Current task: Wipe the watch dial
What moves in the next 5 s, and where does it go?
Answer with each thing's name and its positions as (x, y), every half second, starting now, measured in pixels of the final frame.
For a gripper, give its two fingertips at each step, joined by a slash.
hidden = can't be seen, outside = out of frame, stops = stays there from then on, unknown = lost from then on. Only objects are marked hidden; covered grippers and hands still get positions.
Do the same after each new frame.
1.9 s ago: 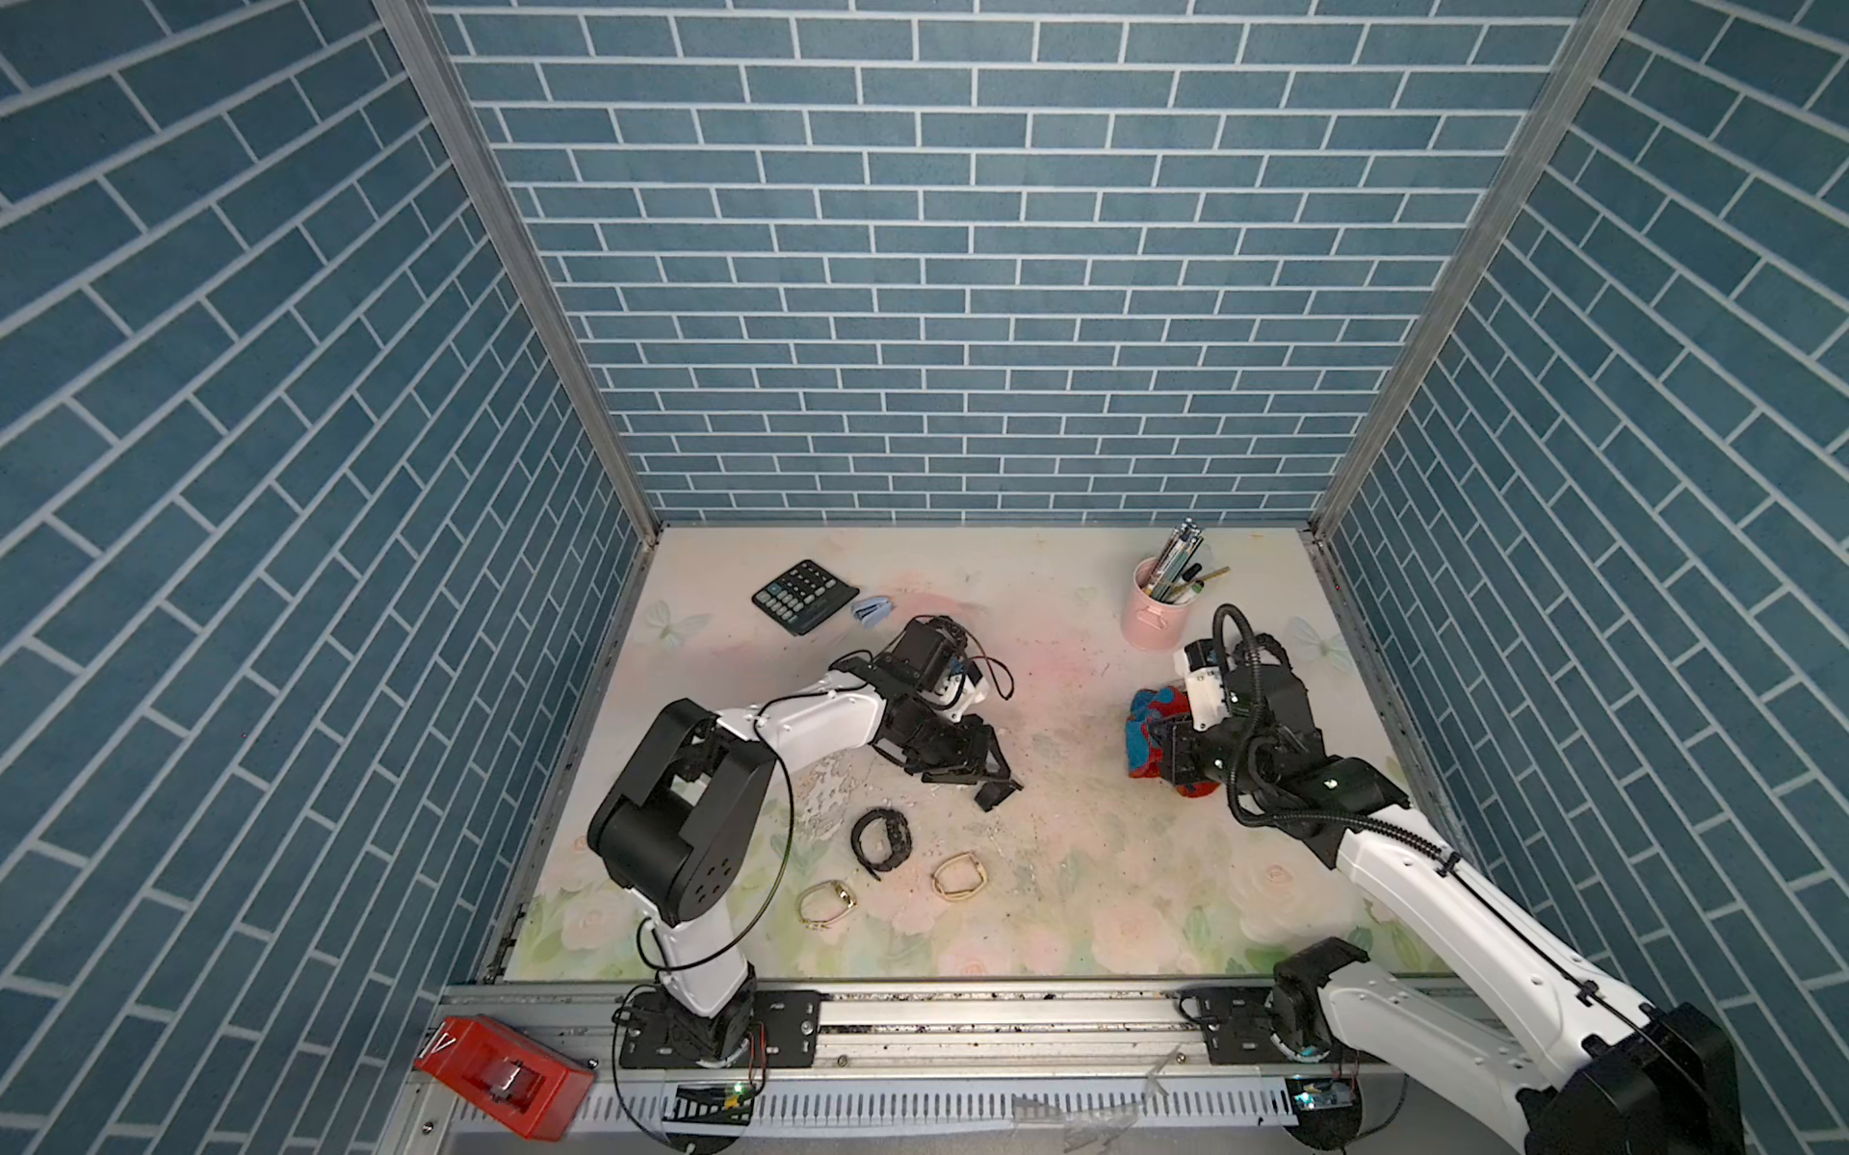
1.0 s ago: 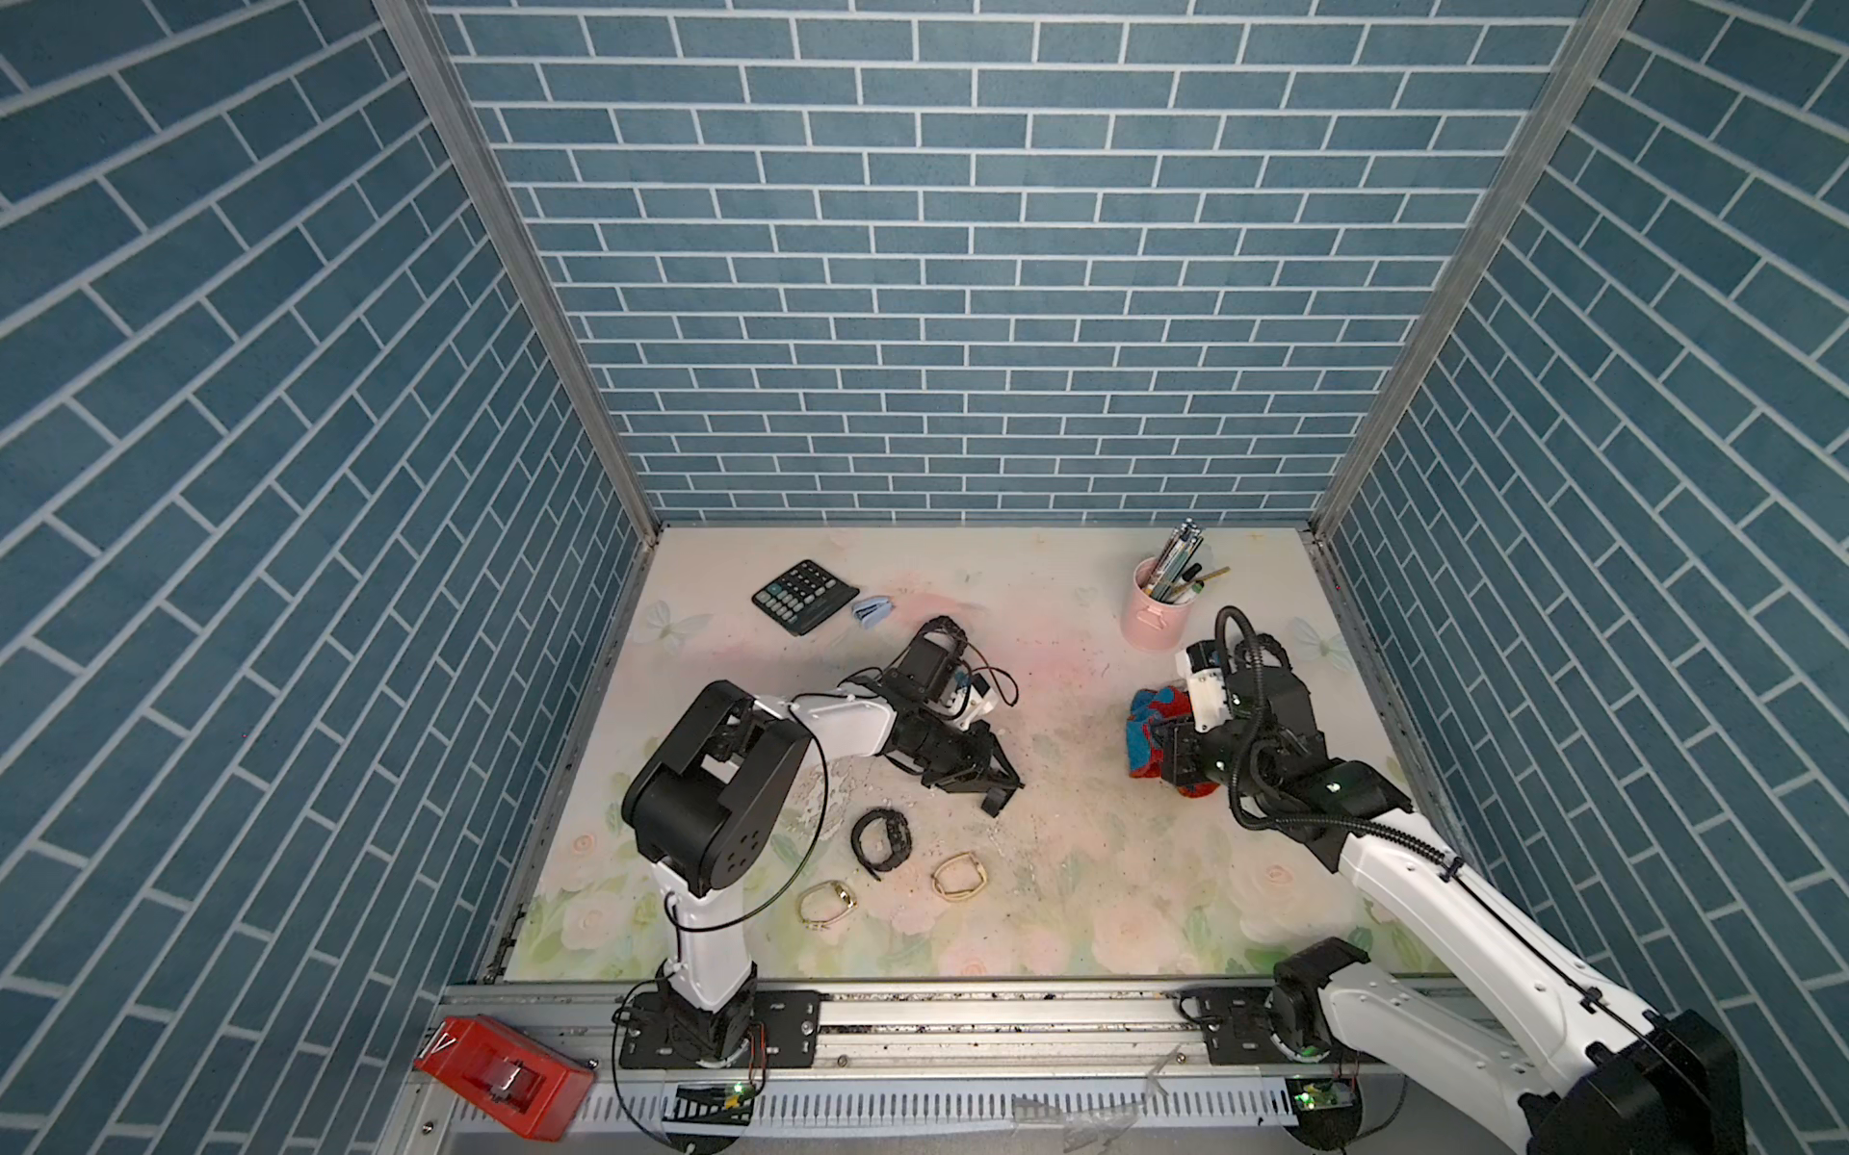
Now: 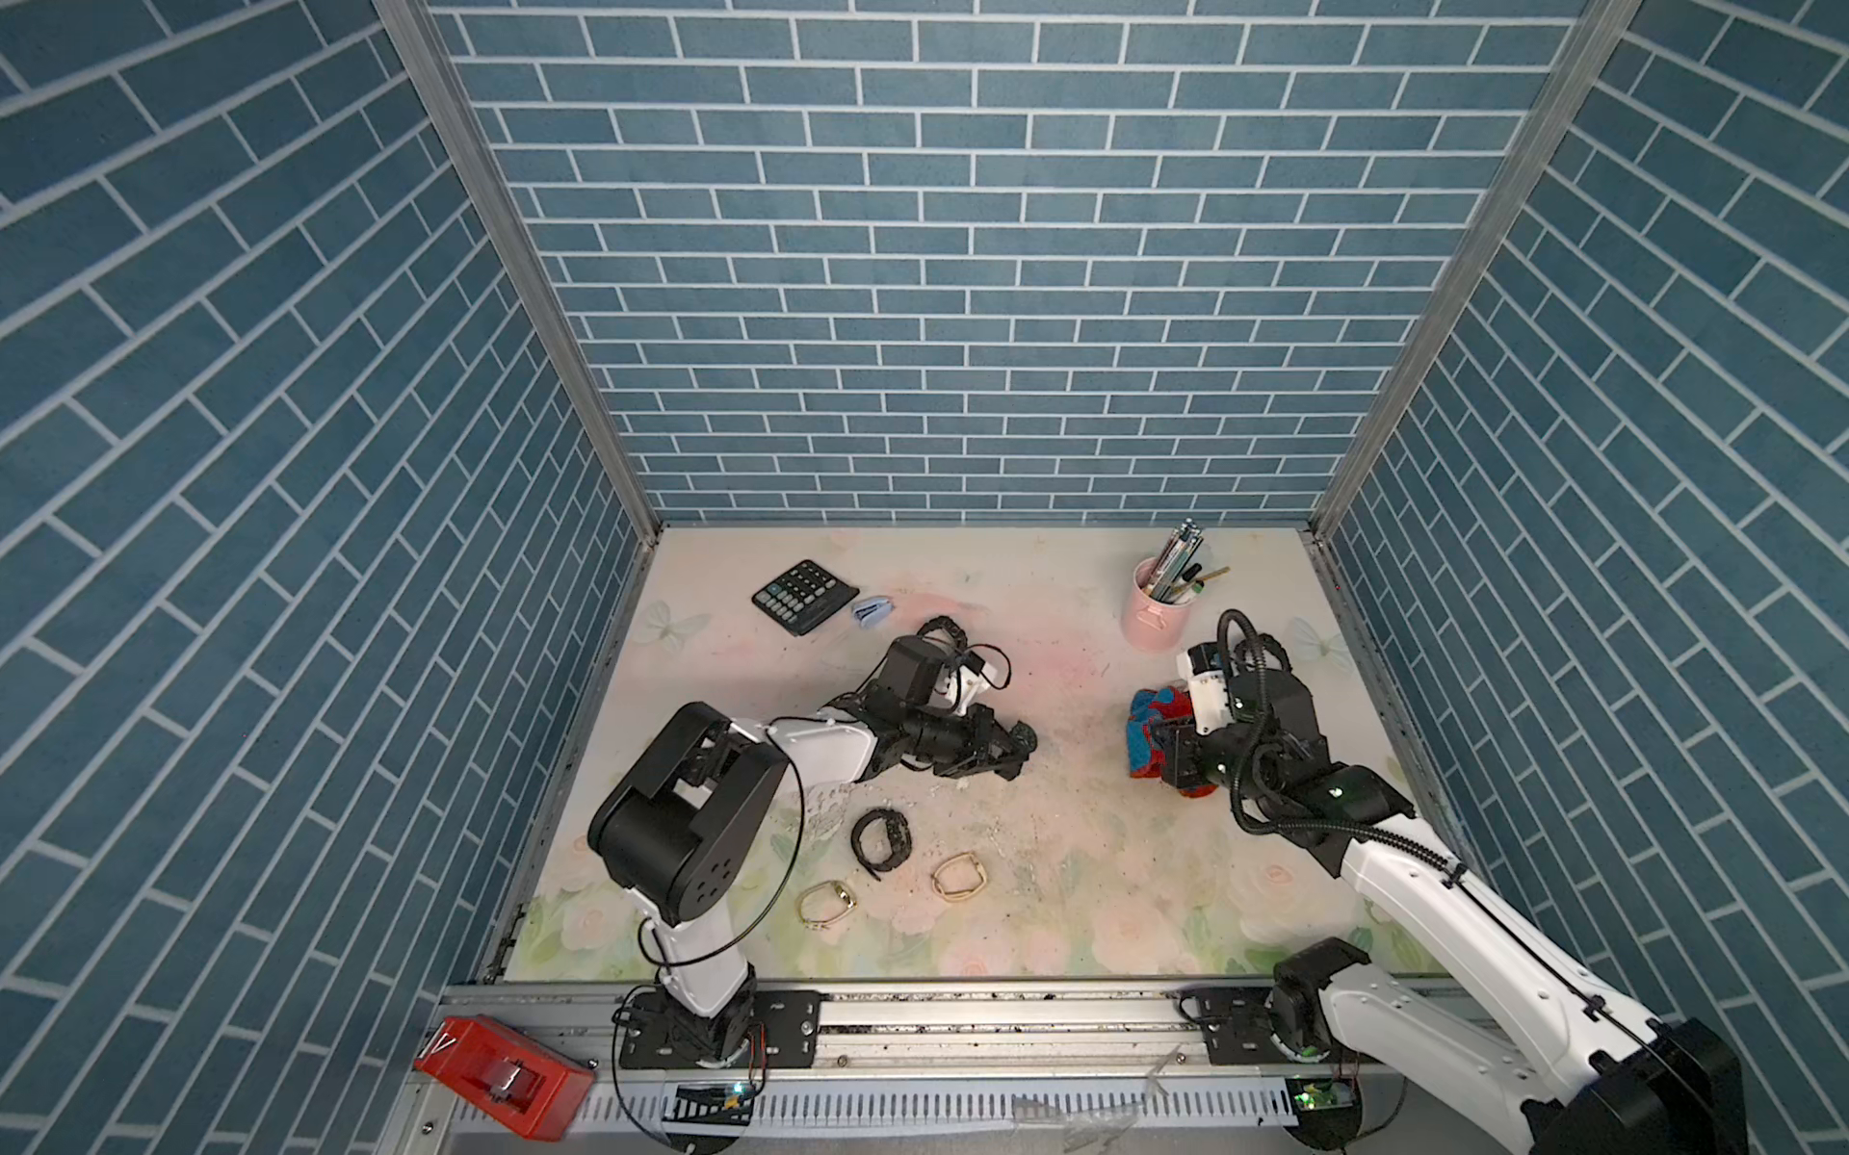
small black watch: (1014, 748) (1031, 713) (1049, 713) (1040, 716) (1036, 719) (1031, 722) (1031, 722) (1029, 724) (1029, 727) (1017, 739) (1009, 744)
blue and red cloth: (1167, 739) (1118, 751) (1092, 762) (1075, 785) (1075, 787) (1075, 788) (1066, 791) (1066, 791) (1061, 798) (1051, 802) (1046, 807)
left gripper: (1008, 759)/(1017, 742) (1026, 736)/(1026, 719) (1043, 736)/(1040, 719) (1034, 736)/(1029, 719) (1033, 739)/(1026, 722) (1031, 742)/(1023, 725) (1031, 742)/(1023, 725) (1029, 744)/(1020, 727) (1031, 745)/(1020, 730) (1020, 757)/(1008, 742) (1012, 762)/(1001, 747)
right gripper: (1153, 731)/(1159, 751) (1133, 690)/(1135, 702) (1078, 699)/(1078, 710) (1043, 710)/(1046, 722) (1042, 712)/(1044, 723) (1040, 713)/(1043, 725) (1037, 720)/(1040, 732) (1042, 717)/(1045, 729) (1048, 716)/(1050, 728) (1033, 728)/(1035, 739) (1024, 733)/(1027, 744)

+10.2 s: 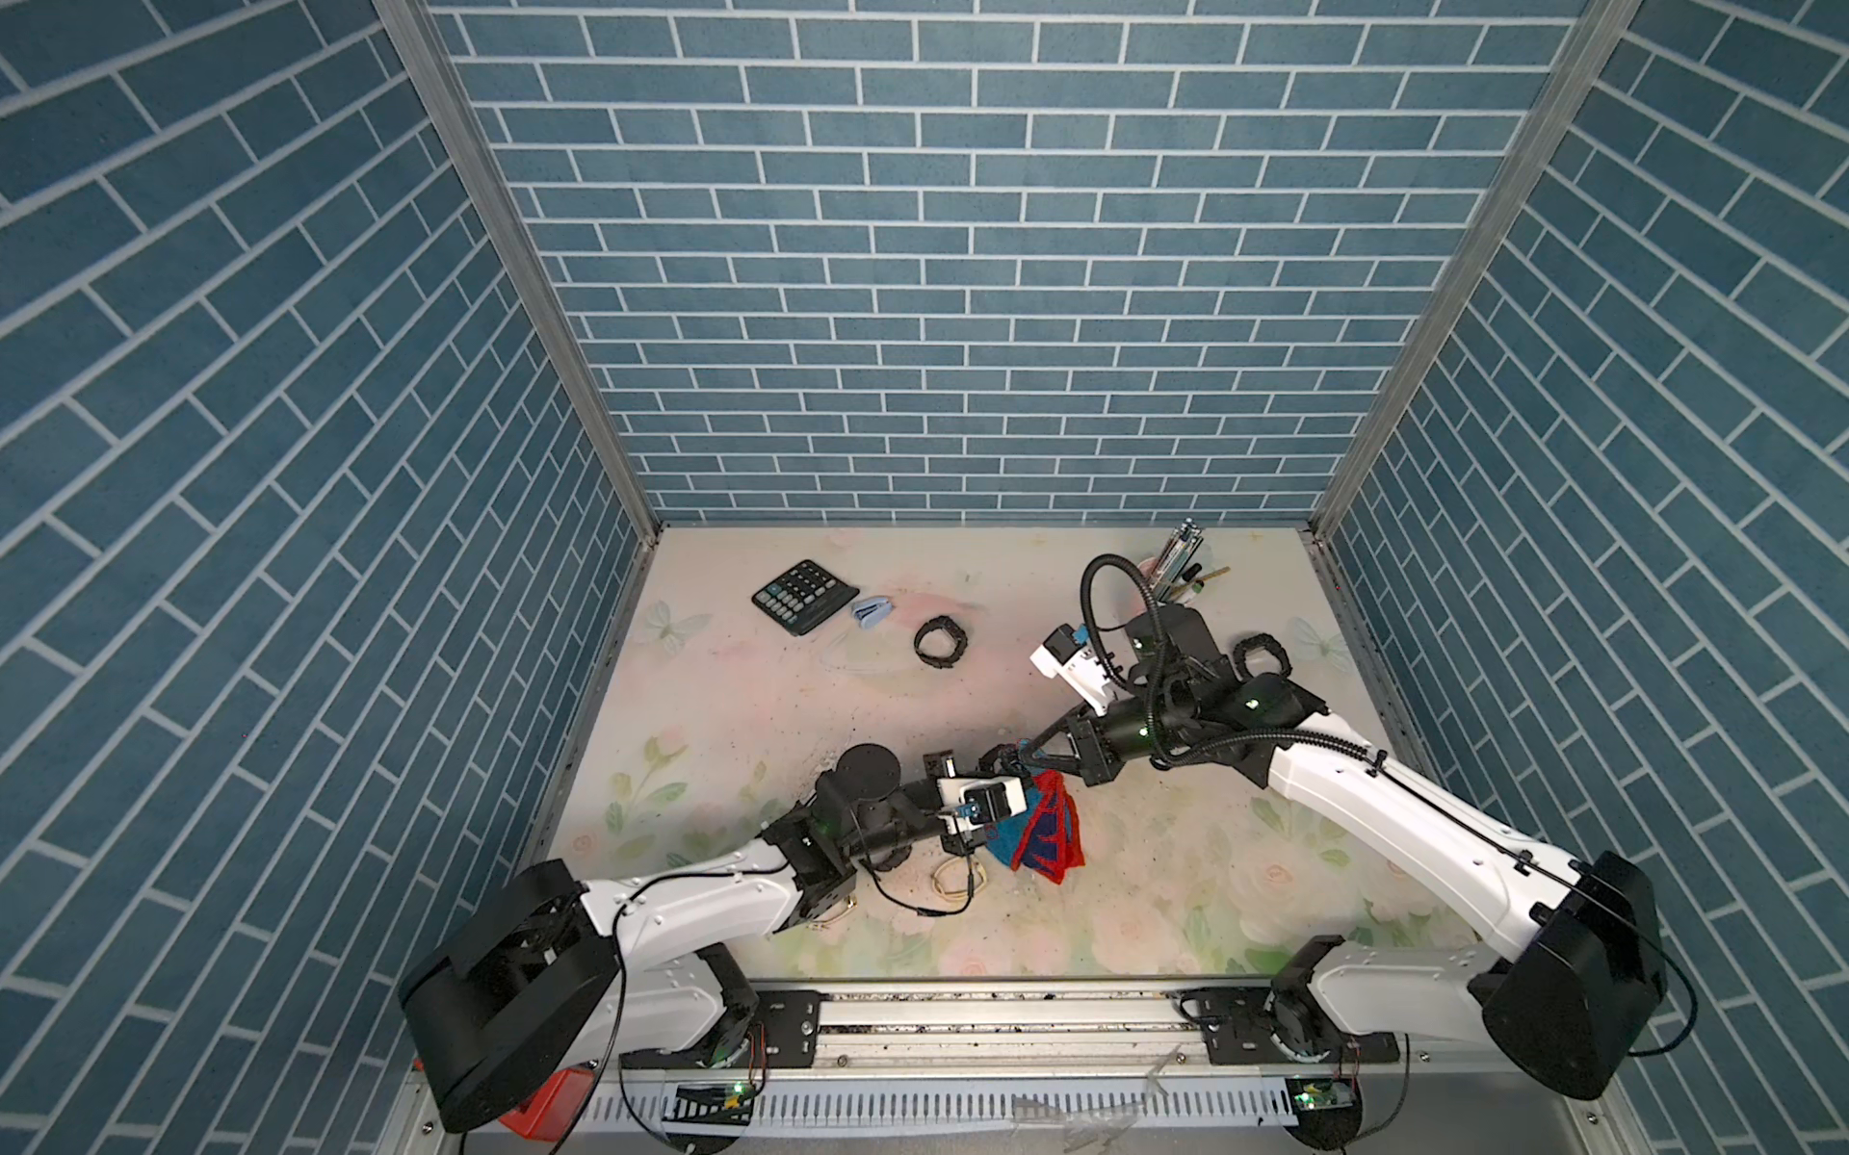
small black watch: (1000, 762) (1007, 767) (1030, 806) (1027, 786) (999, 716) (999, 675) stops
blue and red cloth: (1037, 823) (1043, 827) (1076, 802) (1098, 782) (1108, 776) stops
left gripper: (997, 780)/(991, 765) (1002, 787)/(998, 770) (1018, 822)/(1020, 805) (1012, 800)/(1021, 783) (989, 728)/(1004, 713) (990, 686)/(1007, 672) (994, 679)/(1011, 666) (989, 676)/(1007, 666) (983, 673)/(1004, 667) (976, 667)/(1009, 667) (957, 642)/(997, 648)
right gripper: (1020, 751)/(1023, 762) (1067, 755)/(1070, 767) (1137, 744)/(1140, 756) (1173, 732)/(1176, 744) (1183, 725)/(1186, 736) stops

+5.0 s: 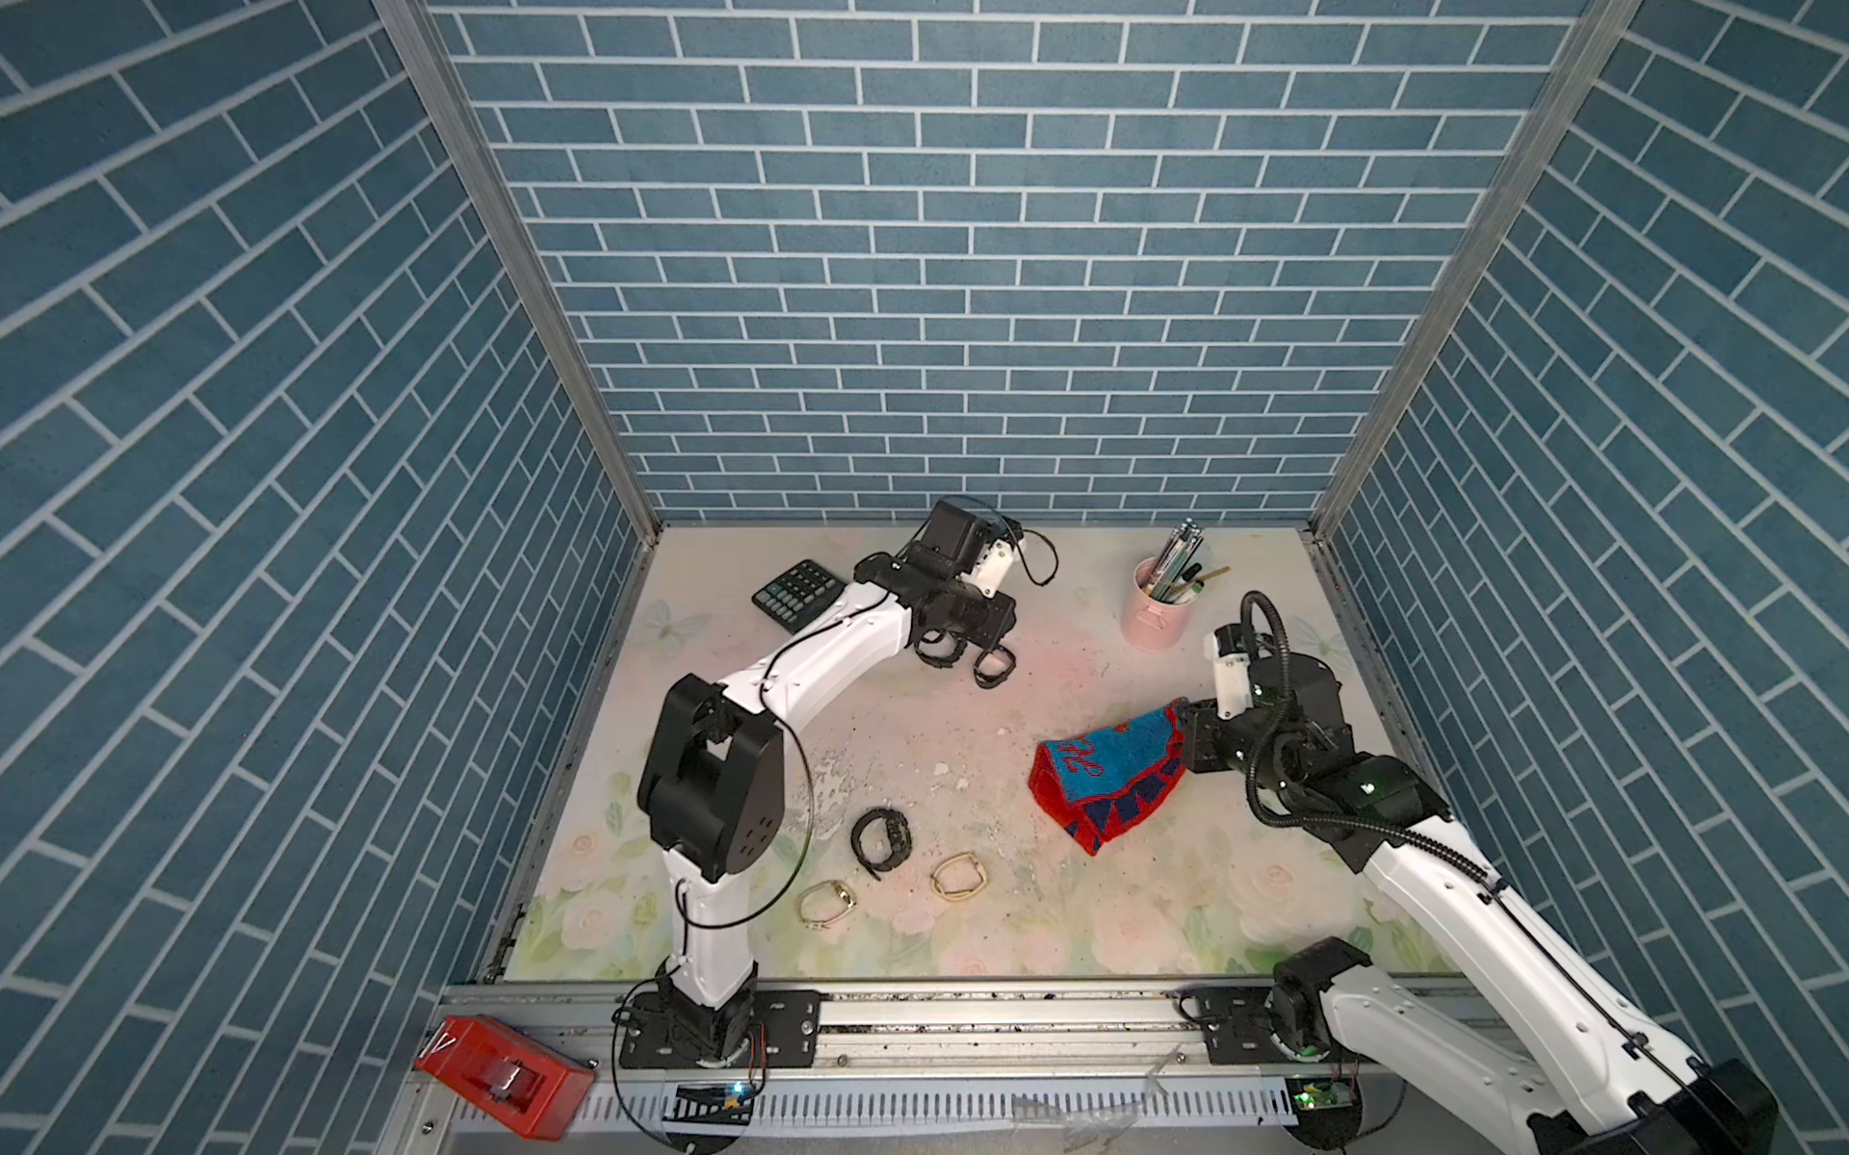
large black watch: (881, 840) (881, 840) (881, 840) hidden hidden hidden (922, 837) (1005, 770) (1045, 761) stops
blue and red cloth: (1112, 771) (1144, 742) (1147, 757) (1147, 753) (1147, 751) (1147, 753) (1147, 754) (1141, 757) (1117, 766) (1091, 791) (1085, 792)
left gripper: (962, 635)/(1003, 641) (878, 731)/(922, 739) (855, 832)/(898, 840) (857, 857)/(900, 868) (863, 877)/(904, 886) (883, 880)/(904, 889) (908, 862)/(926, 860) (1003, 793)/(1003, 773) (1044, 784)/(1041, 767) stops
right gripper: (1184, 719)/(1187, 731) (1199, 681)/(1202, 693) (1182, 693)/(1184, 705) (1178, 687)/(1181, 699) (1176, 684)/(1179, 696) (1181, 687)/(1184, 699) (1179, 690)/(1182, 701) (1158, 695)/(1161, 706) (1115, 710)/(1117, 721) (1087, 726)/(1090, 738) (1057, 737)/(1059, 748)

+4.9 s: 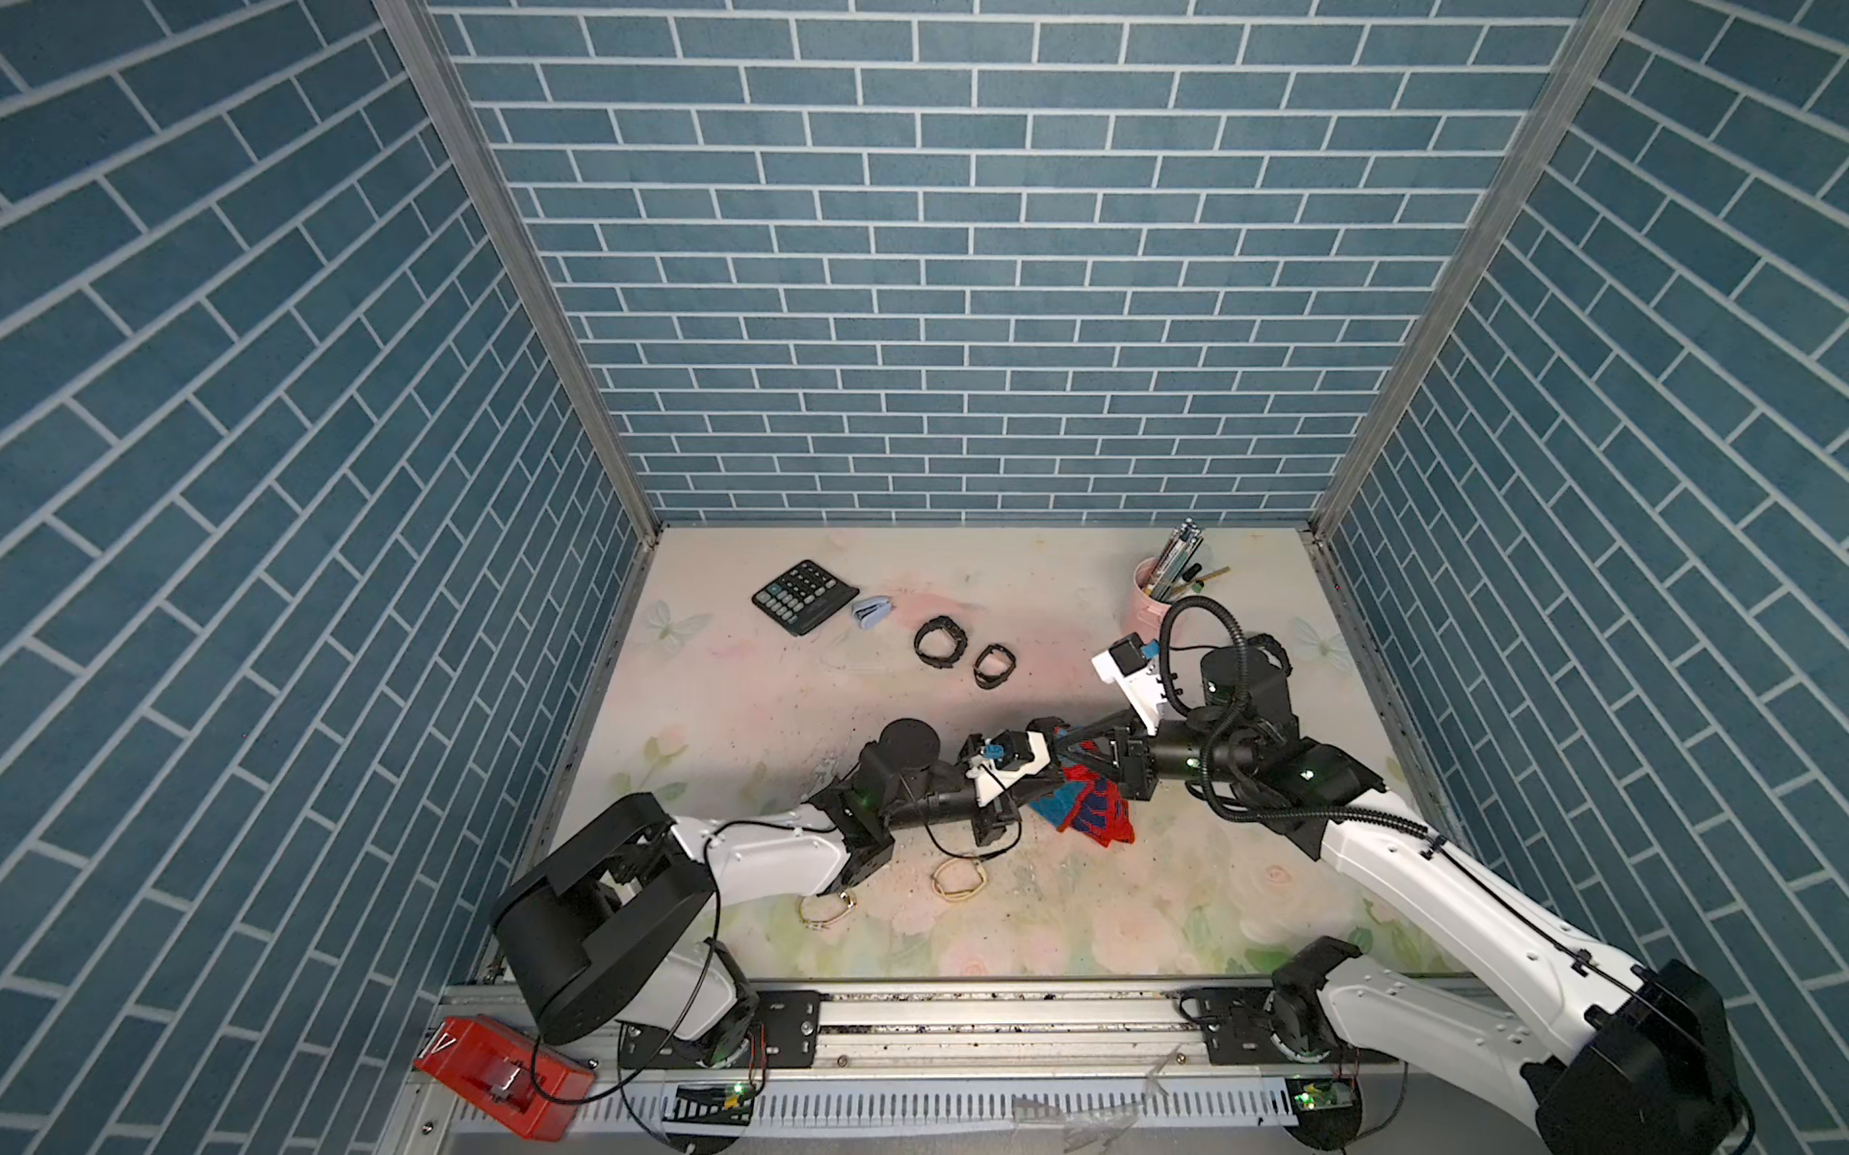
large black watch: (1046, 748) (1034, 742) (1023, 739) (1018, 735) (1012, 731) (1009, 730) (1007, 728) (1000, 733) (988, 742) stops
left gripper: (1049, 774)/(1043, 754) (1040, 768)/(1031, 748) (1031, 765)/(1023, 745) (1028, 761)/(1018, 742) (1023, 757)/(1012, 740) (1018, 758)/(1006, 741) (1011, 759)/(1000, 744) (1003, 765)/(991, 751) (997, 771)/(985, 757) stops
right gripper: (1057, 736)/(1060, 748) (1052, 739)/(1054, 751) (1034, 736)/(1037, 748) (1025, 725)/(1028, 736) (1016, 713)/(1019, 724) (1050, 726)/(1053, 737) (1094, 745)/(1097, 756) (1141, 771)/(1141, 783) (1156, 777)/(1156, 791) (1115, 765)/(1106, 800) (1103, 763)/(1097, 797)

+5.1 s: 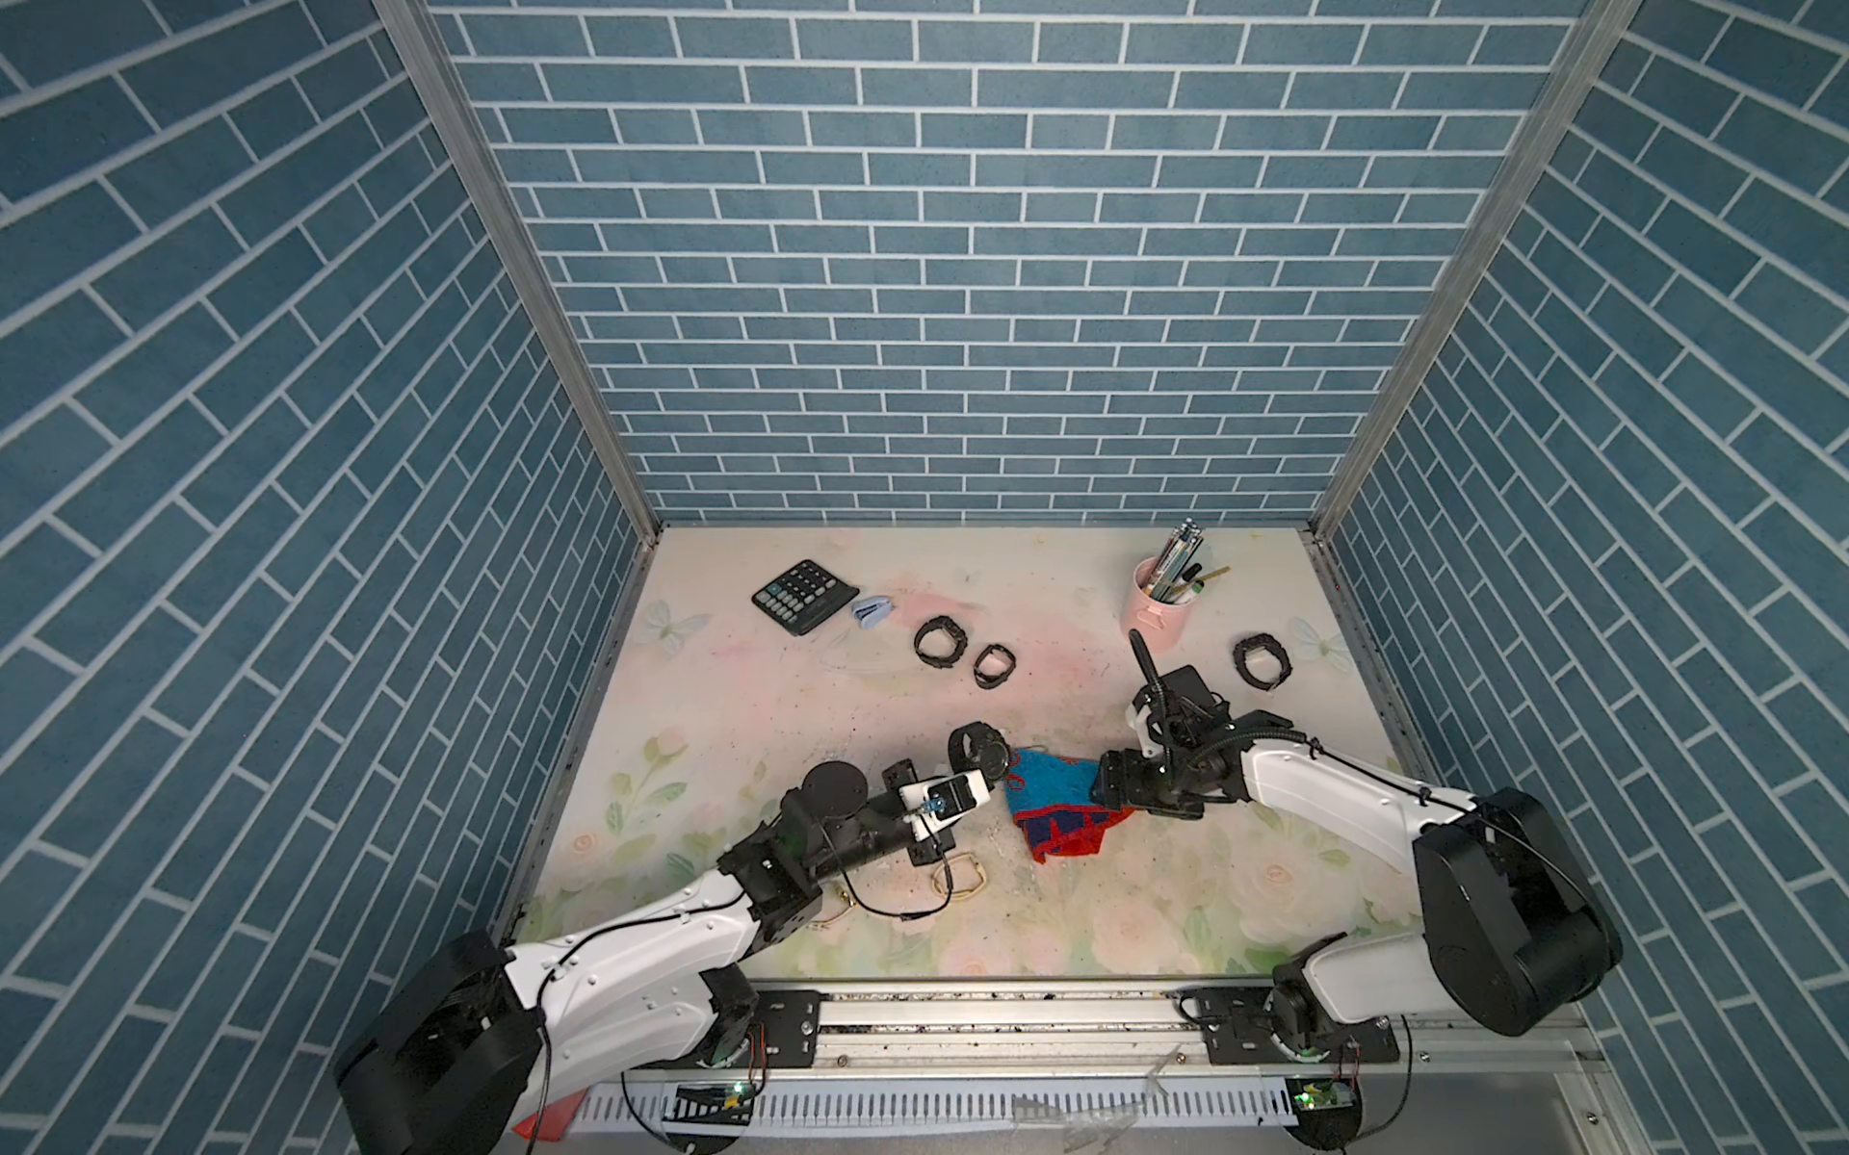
blue and red cloth: (1069, 800) (1067, 800) (1065, 778) (1058, 757) (1034, 761) (1026, 767) (1049, 762) (1062, 763) (1035, 781) (1042, 776) (1046, 771)
right gripper: (1101, 762)/(1095, 797) (1108, 767)/(1109, 785) (1089, 745)/(1092, 758) (1062, 724)/(1065, 736) (1027, 737)/(1030, 748) (1011, 739)/(1014, 751) (1043, 735)/(1044, 746) (1071, 733)/(1072, 744) (1054, 739)/(1057, 751) stops

